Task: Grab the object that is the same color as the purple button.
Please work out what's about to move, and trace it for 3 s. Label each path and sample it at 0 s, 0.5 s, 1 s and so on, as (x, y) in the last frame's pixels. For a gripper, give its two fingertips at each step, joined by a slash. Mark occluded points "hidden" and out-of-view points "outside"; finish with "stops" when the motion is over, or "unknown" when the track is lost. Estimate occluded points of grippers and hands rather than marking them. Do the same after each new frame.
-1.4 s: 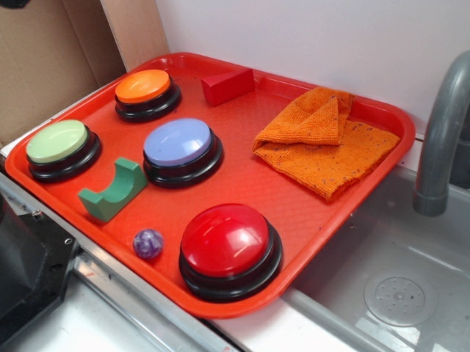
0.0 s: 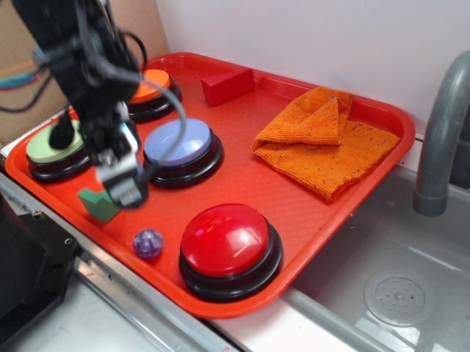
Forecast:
purple marbled ball: (148, 244) (148, 244) (148, 244) (148, 244) (137, 219) (117, 154) (96, 98)
robot's right gripper: (132, 143)/(140, 177) (162, 196)/(162, 238) (159, 224)/(155, 265) (155, 236)/(154, 261) (136, 223)/(138, 245) (121, 151)/(136, 165) (77, 66)/(103, 73)

